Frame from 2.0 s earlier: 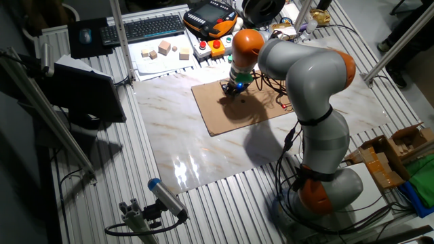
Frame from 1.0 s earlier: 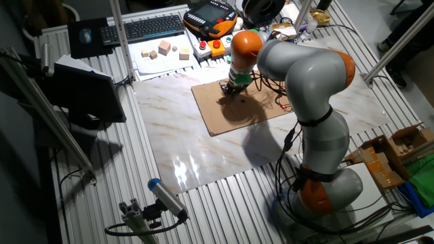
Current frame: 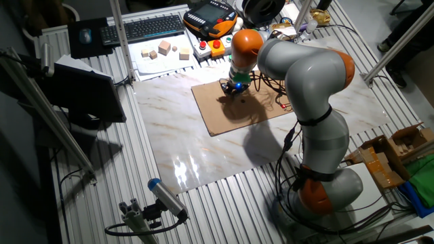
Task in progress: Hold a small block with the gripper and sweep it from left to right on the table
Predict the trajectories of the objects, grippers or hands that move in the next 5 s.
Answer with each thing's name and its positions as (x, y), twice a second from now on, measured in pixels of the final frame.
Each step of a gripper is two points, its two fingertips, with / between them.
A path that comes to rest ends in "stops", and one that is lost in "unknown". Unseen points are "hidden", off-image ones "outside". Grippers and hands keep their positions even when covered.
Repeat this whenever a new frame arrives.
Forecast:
small wooden block: (233, 96) (231, 96) (230, 96) (229, 96) (227, 96) (226, 96) (224, 96) (222, 96) (220, 96) stops
robot gripper: (230, 97)/(235, 96) (229, 97)/(234, 95) (228, 96)/(233, 95) (226, 96)/(232, 95) (225, 96)/(230, 95) (223, 96)/(228, 95) (221, 96)/(227, 95) (220, 97)/(225, 95) (218, 97)/(223, 96) stops

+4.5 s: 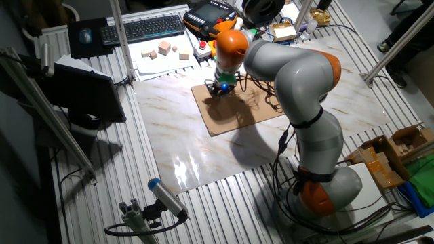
small wooden block: (218, 96) (217, 97) (216, 97) (214, 97) (211, 98) stops
robot gripper: (216, 97)/(221, 96) (215, 97)/(220, 96) (214, 98)/(219, 96) (211, 98)/(216, 97) (208, 98)/(214, 97) (207, 99)/(213, 97) (207, 99)/(212, 97) (206, 99)/(212, 98) (204, 98)/(216, 96) (207, 94)/(220, 93) (217, 91)/(225, 90)

